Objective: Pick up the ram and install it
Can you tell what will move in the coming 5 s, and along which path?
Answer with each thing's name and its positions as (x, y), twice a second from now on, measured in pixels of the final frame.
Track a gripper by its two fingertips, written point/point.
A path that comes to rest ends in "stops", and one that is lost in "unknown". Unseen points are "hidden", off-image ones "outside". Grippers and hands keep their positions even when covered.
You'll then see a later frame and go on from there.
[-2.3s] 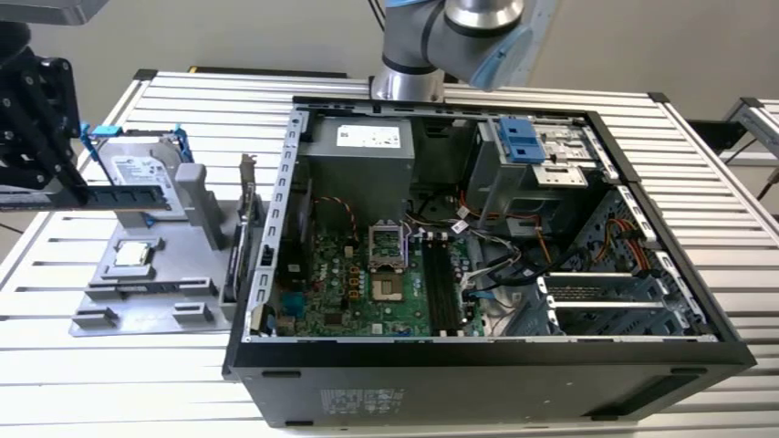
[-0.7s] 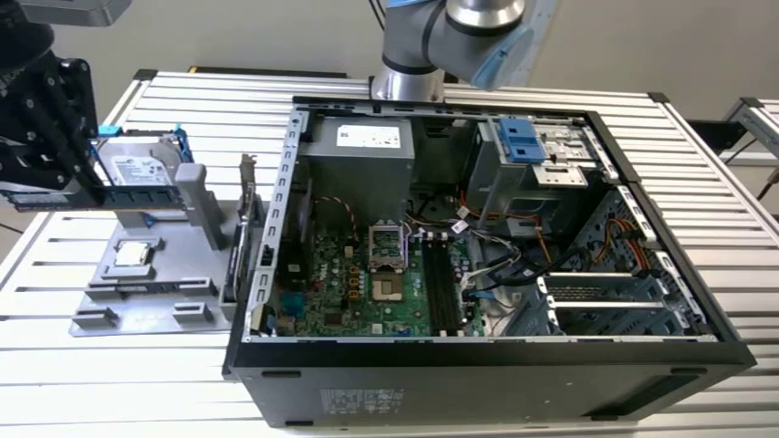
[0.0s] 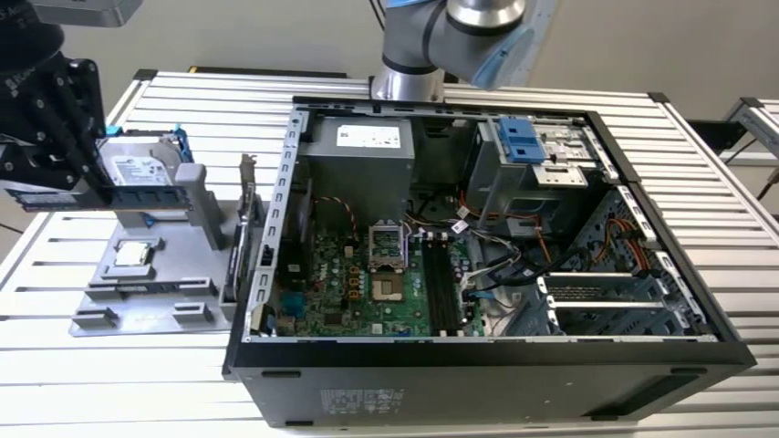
RAM stick: (101, 198) (106, 198) (112, 198) (117, 198) (122, 198) (128, 198) (133, 198) (138, 198) (144, 198) (149, 198) (154, 198)
gripper: (101, 202)/(101, 202) (107, 202)/(107, 202) (112, 202)/(112, 202) (117, 202)/(117, 202) (123, 202)/(123, 202) (128, 202)/(128, 202) (133, 203)/(133, 203) (138, 203)/(138, 203) (143, 203)/(143, 203) (148, 203)/(148, 203) (154, 203)/(154, 203)

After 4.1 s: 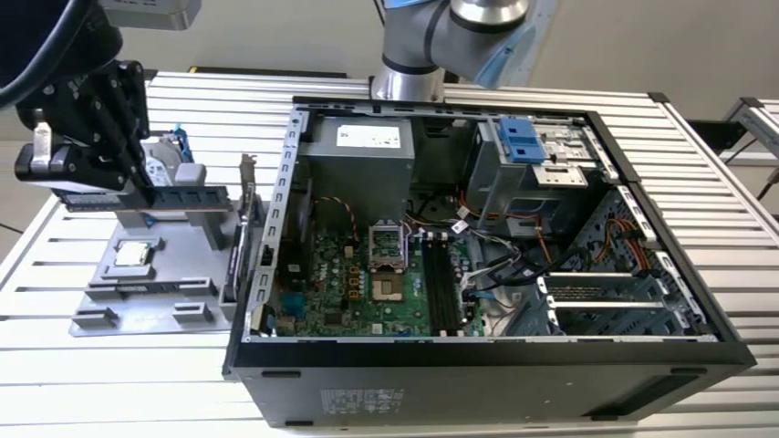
RAM stick: (145, 198) (150, 198) (155, 198) (161, 198) (166, 198) (170, 198) (175, 198) (181, 198) (186, 198) (191, 199) (196, 199)
gripper: (144, 203)/(144, 203) (149, 203)/(149, 203) (155, 203)/(155, 203) (160, 203)/(160, 203) (165, 203)/(165, 203) (170, 203)/(170, 203) (175, 203)/(175, 203) (180, 203)/(180, 203) (185, 203)/(185, 203) (192, 203)/(192, 203) (197, 203)/(197, 203)

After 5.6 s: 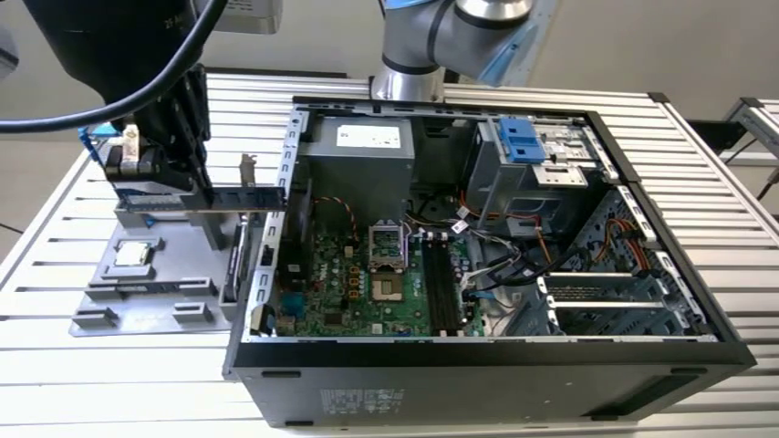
RAM stick: (202, 200) (207, 200) (211, 200) (216, 200) (222, 200) (227, 200) (231, 200) (236, 200) (242, 200) (246, 200) (251, 200)
gripper: (203, 203)/(203, 203) (208, 203)/(208, 203) (213, 203)/(213, 203) (219, 203)/(219, 203) (223, 203)/(223, 203) (229, 203)/(229, 203) (234, 203)/(234, 203) (238, 204)/(238, 204) (244, 204)/(244, 204) (248, 204)/(248, 204) (253, 204)/(253, 204)

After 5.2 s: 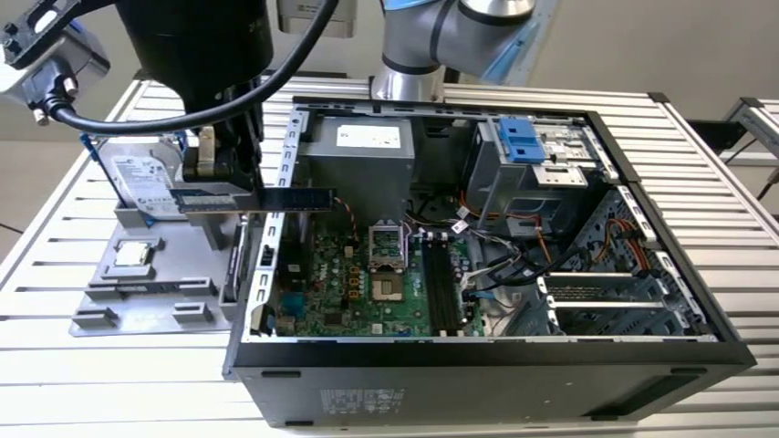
RAM stick: (253, 200) (258, 200) (263, 200) (268, 201) (273, 201) (279, 201) (284, 201) (288, 201) (293, 201) (299, 201) (305, 201)
gripper: (255, 204)/(255, 204) (260, 204)/(260, 204) (265, 204)/(265, 204) (270, 204)/(270, 204) (275, 204)/(275, 204) (280, 204)/(280, 204) (285, 204)/(285, 204) (290, 204)/(290, 204) (295, 204)/(295, 204) (299, 204)/(299, 204) (304, 204)/(304, 204)

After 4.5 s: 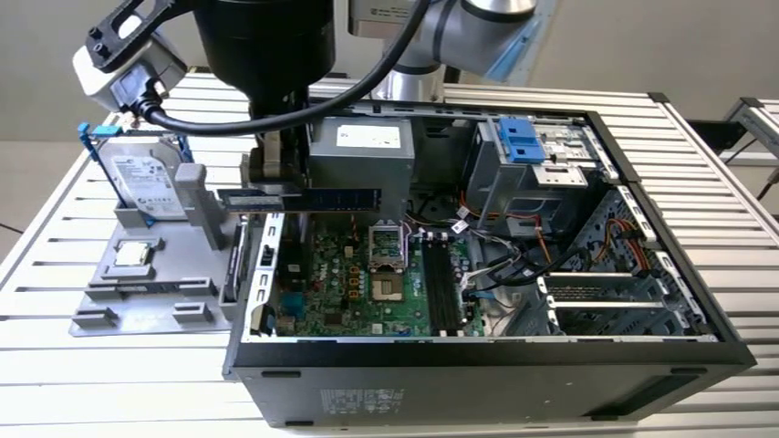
RAM stick: (299, 201) (305, 201) (310, 201) (315, 201) (319, 201) (324, 201) (329, 201) (333, 201) (338, 201) (343, 201) (348, 201)
gripper: (299, 204)/(299, 204) (304, 204)/(304, 204) (309, 204)/(309, 204) (314, 204)/(314, 204) (319, 204)/(319, 204) (324, 204)/(324, 204) (328, 204)/(328, 204) (333, 204)/(333, 204) (338, 204)/(338, 204) (343, 205)/(343, 205) (348, 205)/(348, 205)

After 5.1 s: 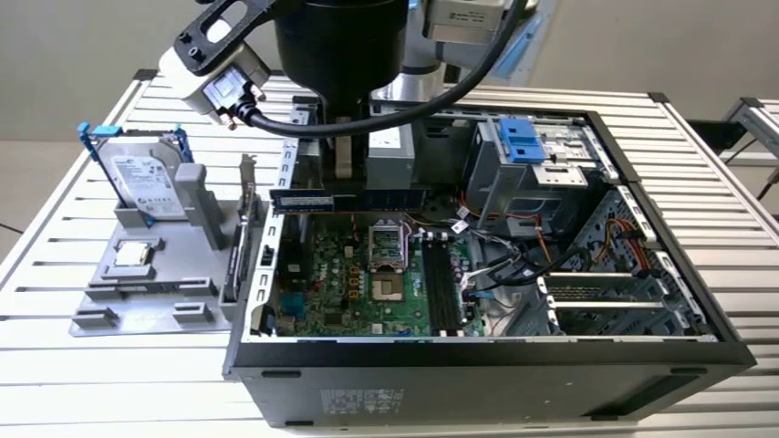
RAM stick: (349, 201) (354, 201) (358, 201) (363, 201) (368, 201) (373, 201) (378, 201) (382, 201) (387, 201) (391, 201) (396, 201)
gripper: (348, 205)/(348, 205) (353, 205)/(353, 205) (358, 205)/(358, 205) (363, 205)/(363, 205) (367, 205)/(367, 205) (372, 205)/(372, 205) (377, 205)/(377, 205) (381, 205)/(381, 205) (386, 205)/(386, 205) (391, 205)/(391, 205) (395, 205)/(395, 205)

